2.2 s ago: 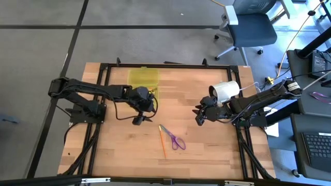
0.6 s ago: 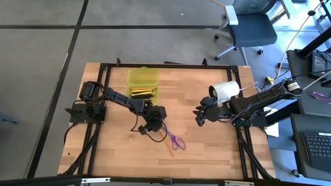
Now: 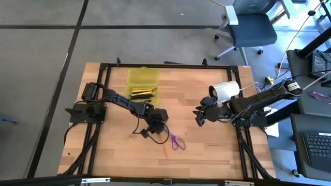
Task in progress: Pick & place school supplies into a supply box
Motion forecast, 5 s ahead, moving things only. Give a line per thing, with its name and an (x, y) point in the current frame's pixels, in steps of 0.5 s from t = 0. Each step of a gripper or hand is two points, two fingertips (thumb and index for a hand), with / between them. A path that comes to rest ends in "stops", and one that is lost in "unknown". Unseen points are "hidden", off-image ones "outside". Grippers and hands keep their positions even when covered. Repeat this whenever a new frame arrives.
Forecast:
orange pencil: (163, 143) (167, 141) (169, 139) (164, 130) (155, 105) (145, 92) (144, 93) (143, 94) (143, 95) stops
office chair: (251, 27) (251, 27) (251, 27) (251, 27) (251, 27) (251, 27) (251, 27) (249, 26) (239, 25) (222, 24) (214, 23)
human hand: outside outside outside outside outside outside (319, 14)/(318, 19) (299, 11)/(299, 17) (274, 7)/(275, 12) (253, 3)/(256, 6) outside
robot's left gripper: (159, 132)/(157, 134) (158, 131)/(157, 133) (158, 134)/(158, 134) (154, 131)/(154, 131) (144, 104)/(144, 104) (136, 98)/(136, 98) (134, 99)/(134, 99) (134, 99)/(134, 99) (134, 98)/(134, 99) (133, 96)/(134, 99) (148, 95)/(149, 99)
robot's right gripper: (193, 112)/(196, 108) (193, 112)/(196, 109) (193, 112)/(196, 109) (193, 112)/(196, 109) (192, 113)/(195, 110) (191, 113)/(194, 110) (191, 113)/(194, 110) (191, 113)/(194, 110) (191, 113)/(194, 110) (191, 114)/(194, 110) (187, 123)/(188, 118)

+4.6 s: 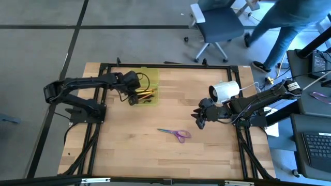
purple scissors: (177, 134) (177, 134) (177, 134) (177, 134) (177, 134) (177, 133) (178, 131) (178, 128) (178, 126) (178, 127) (177, 129)
office chair: (220, 24) (213, 23) (208, 22) (205, 21) stops
robot's left gripper: (135, 93)/(137, 97) (151, 98)/(151, 102) (158, 118)/(157, 123) (157, 120)/(156, 126) (158, 115)/(158, 121) (158, 115)/(158, 121) (158, 114)/(158, 120) (155, 117)/(154, 122) (145, 106)/(144, 112) (154, 115)/(151, 121) (170, 120)/(166, 125)
robot's right gripper: (191, 115)/(194, 111) (187, 125)/(188, 121) (180, 139)/(181, 133) (179, 143)/(180, 135) (181, 140)/(182, 132) (182, 140)/(184, 134) (183, 137)/(184, 134) (184, 132)/(185, 129) (181, 124)/(181, 122) (181, 133)/(179, 129) (182, 138)/(179, 135)

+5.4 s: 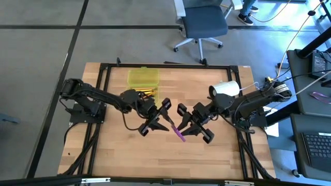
purple scissors: (177, 131) (175, 129) (174, 127) (174, 127) (172, 125) (165, 105) (153, 89) (142, 90) (140, 94) stops
robot's left gripper: (174, 124)/(169, 130) (173, 125)/(168, 131) (173, 126)/(169, 130) (171, 126)/(171, 127) (170, 128)/(169, 129) (173, 116)/(172, 117) (143, 87)/(143, 88) (134, 89)/(134, 90) (132, 92)/(132, 93) (132, 96)/(132, 98) (135, 98)/(136, 101)
robot's right gripper: (179, 135)/(176, 132) (176, 132)/(174, 129) (175, 130)/(173, 127) (175, 130)/(172, 127) (179, 132)/(171, 123) (177, 115)/(178, 107) (186, 113)/(190, 107) (186, 110)/(190, 104) stops

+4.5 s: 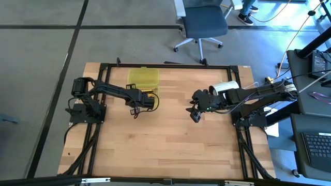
orange pencil: (142, 98) (143, 98) (143, 99) (143, 99) (143, 99) (143, 98) (142, 98) (147, 107) (152, 125) (155, 147) (151, 155)
purple scissors: (141, 95) (141, 95) (141, 96) (141, 96) (141, 96) (140, 96) (140, 96) (144, 103) (149, 119) (150, 141) (146, 148)
yellow supply box: (143, 86) (143, 86) (143, 86) (143, 86) (143, 86) (143, 86) (142, 86) (145, 94) (150, 111) (154, 131) (150, 137)
robot's left gripper: (132, 96)/(132, 98) (135, 98)/(136, 101) (136, 89)/(138, 94) (144, 81)/(145, 86) (140, 78)/(141, 82) (139, 83)/(140, 88) (138, 85)/(138, 90) (140, 92)/(140, 94) (145, 107)/(145, 108) (149, 129)/(149, 130) (144, 135)/(144, 136)
robot's right gripper: (186, 109)/(190, 103) (186, 109)/(190, 103) (186, 109)/(190, 103) (186, 107)/(190, 101) (186, 105)/(190, 99) (186, 104)/(191, 98) (186, 104)/(191, 98) (186, 104)/(191, 98) (186, 105)/(190, 99) (183, 113)/(187, 107) (177, 123)/(181, 116)

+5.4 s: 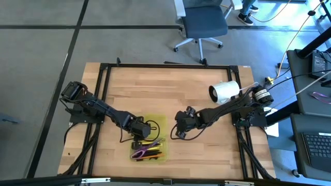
robot's left gripper: (144, 136)/(144, 138) (144, 134)/(144, 138) (133, 122)/(134, 131) (124, 123)/(127, 131) (123, 129)/(125, 139) (119, 132)/(122, 141) (123, 128)/(124, 137) (122, 125)/(123, 134) (126, 125)/(127, 134) (127, 124)/(127, 133) (128, 123)/(128, 132)
robot's right gripper: (176, 126)/(179, 119) (175, 127)/(178, 120) (171, 131)/(173, 123) (170, 130)/(172, 123) (170, 131)/(172, 121) (170, 131)/(172, 118) (171, 131)/(173, 119) (170, 130)/(172, 118) (169, 131)/(170, 119) (165, 130)/(165, 118) (162, 127)/(161, 115)

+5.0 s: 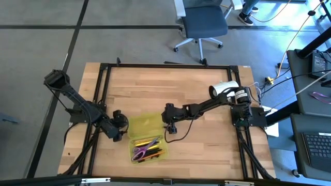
orange pencil: (151, 156) (151, 155) (152, 154) (152, 153) (152, 152) (153, 155) (155, 158) (156, 159) (157, 161) stops
purple scissors: (144, 149) (145, 149) (145, 148) (145, 147) (145, 146) (147, 149) (150, 151) (151, 152) (152, 154) stops
yellow supply box: (147, 137) (148, 137) (148, 136) (148, 135) (148, 134) (149, 136) (150, 141) (152, 144) (153, 148) (153, 149) (153, 150)
robot's left gripper: (128, 123)/(128, 132) (129, 122)/(130, 129) (130, 121)/(129, 129) (130, 119)/(129, 125) (130, 116)/(130, 122) (132, 115)/(132, 120) (135, 113)/(135, 117) (141, 117)/(141, 121) (143, 121)/(143, 124) (144, 126)/(144, 130) (143, 134)/(142, 137)
robot's right gripper: (162, 127)/(161, 115) (162, 127)/(162, 115) (162, 125)/(161, 113) (162, 124)/(162, 112) (163, 122)/(162, 110) (161, 122)/(160, 110) (161, 120)/(160, 109) (163, 123)/(163, 110) (165, 127)/(164, 113) (166, 128)/(165, 115) (167, 128)/(166, 115)

